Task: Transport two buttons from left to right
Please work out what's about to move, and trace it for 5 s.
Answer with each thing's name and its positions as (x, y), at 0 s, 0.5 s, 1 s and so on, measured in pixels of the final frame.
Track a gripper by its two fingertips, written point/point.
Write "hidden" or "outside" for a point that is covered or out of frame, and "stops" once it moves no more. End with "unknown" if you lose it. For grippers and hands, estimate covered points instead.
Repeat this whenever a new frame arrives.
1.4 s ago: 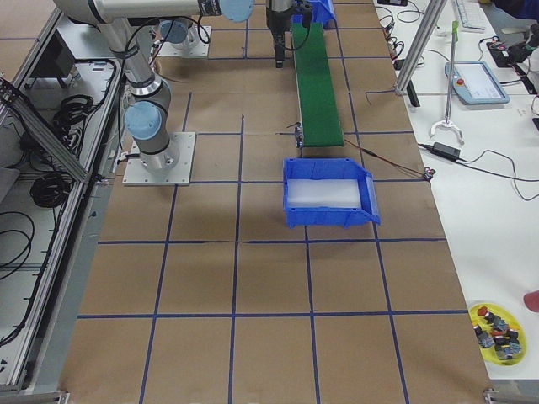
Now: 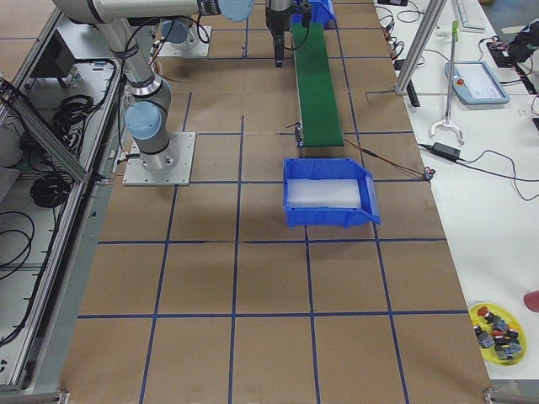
robot's left gripper: outside outside outside outside outside outside/(290, 4) (289, 5)/(289, 13) (286, 9)/(286, 17) (286, 11)/(287, 15) (288, 2)/(289, 6) outside

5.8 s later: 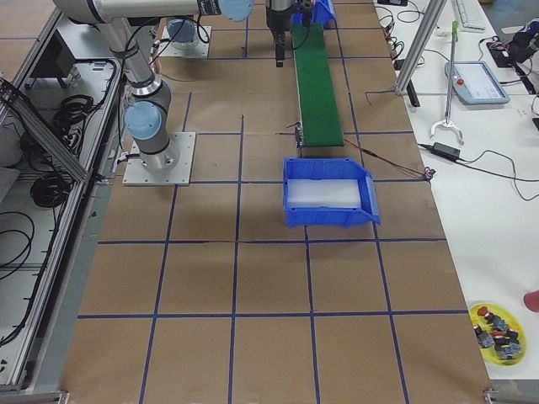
yellow-capped push button: (307, 22) (308, 27) (309, 32) (310, 36) (311, 39) (312, 42) (312, 45) (312, 48) (313, 50) (313, 53) (313, 55)
robot's left gripper: (303, 4)/(303, 8) (307, 26)/(307, 30) (307, 35)/(307, 40) (310, 25)/(311, 35) (309, 3)/(310, 13) outside outside outside outside/(308, 1) (308, 1)/(309, 10) (308, 6)/(309, 14)

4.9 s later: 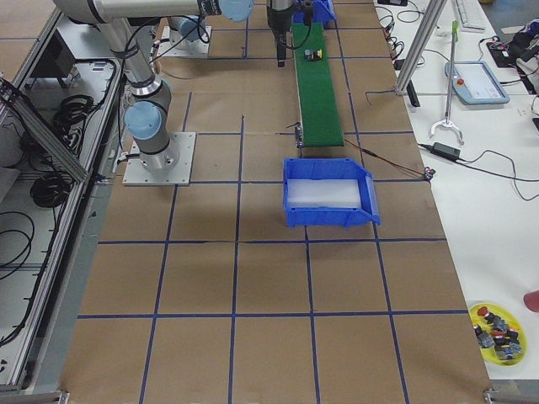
yellow-capped push button: (313, 55) (314, 58) (314, 61) (315, 63) (315, 66) (316, 69) (316, 72) (317, 75) (317, 79) (318, 82) (318, 85)
robot's left gripper: (308, 6)/(309, 14) (308, 8)/(309, 14) (310, 7)/(311, 11) outside outside outside outside (306, 4)/(307, 9) (306, 17)/(307, 21) (307, 25)/(308, 30) (308, 26)/(309, 30)

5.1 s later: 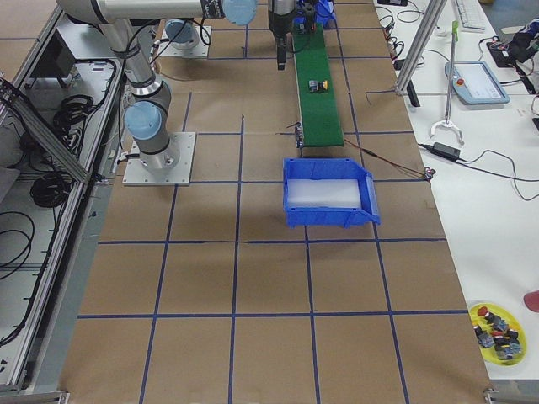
yellow-capped push button: (318, 86) (319, 89) (319, 93) (320, 96) (320, 100) (321, 103) (321, 106) (322, 110) (325, 111) (331, 110) (335, 114)
robot's left gripper: (308, 25)/(310, 30) (308, 9)/(311, 19) outside/(301, 0) outside outside stops
robot's right gripper: (280, 52)/(281, 69) (284, 57)/(285, 74) (301, 66)/(303, 83) (315, 73)/(317, 90) (317, 81)/(318, 98) (322, 85)/(323, 102) (323, 95)/(324, 112) (322, 100)/(322, 117) (321, 105)/(322, 118) (328, 106)/(329, 113) (337, 112)/(338, 119)

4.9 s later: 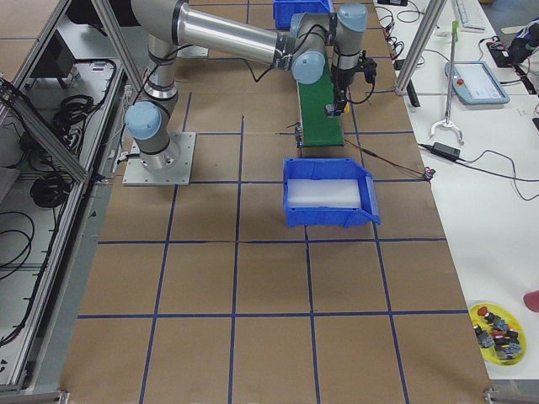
yellow-capped push button: (336, 109) (329, 136) (323, 164) (316, 188) (310, 194) stops
red-capped push button: hidden hidden hidden (313, 64) (313, 67) (314, 70) (314, 74) (314, 77) (315, 80) (315, 83) (316, 86)
robot's right gripper: (337, 108)/(337, 115) (336, 144)/(337, 153) (326, 173)/(328, 182) (316, 186)/(317, 195) (311, 191)/(312, 200) (307, 193)/(308, 204) (314, 181)/(317, 202) (324, 152)/(325, 174) (329, 110)/(329, 129) (322, 75)/(321, 92) (318, 69)/(318, 84)

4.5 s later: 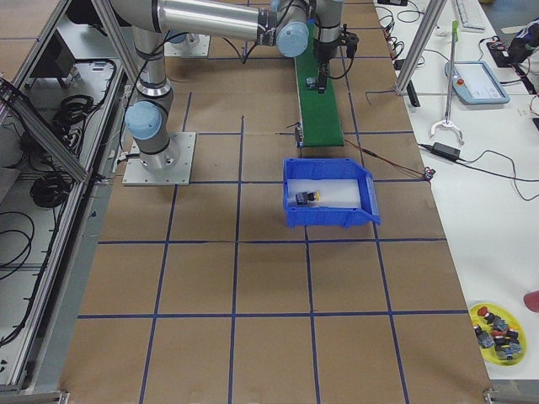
red-capped push button: (315, 83) (316, 86) (316, 89) (317, 92) (317, 96) (318, 99) (318, 102) (320, 104) (323, 104) (325, 104) (330, 127)
robot's right gripper: (323, 76)/(321, 93) (318, 68)/(318, 84) (322, 77)/(322, 93) (323, 83)/(323, 99) (322, 83)/(322, 99) (322, 86)/(321, 101) (324, 92)/(323, 108) (323, 98)/(323, 114) (318, 104)/(317, 115) (324, 103)/(323, 111) (341, 109)/(341, 118)

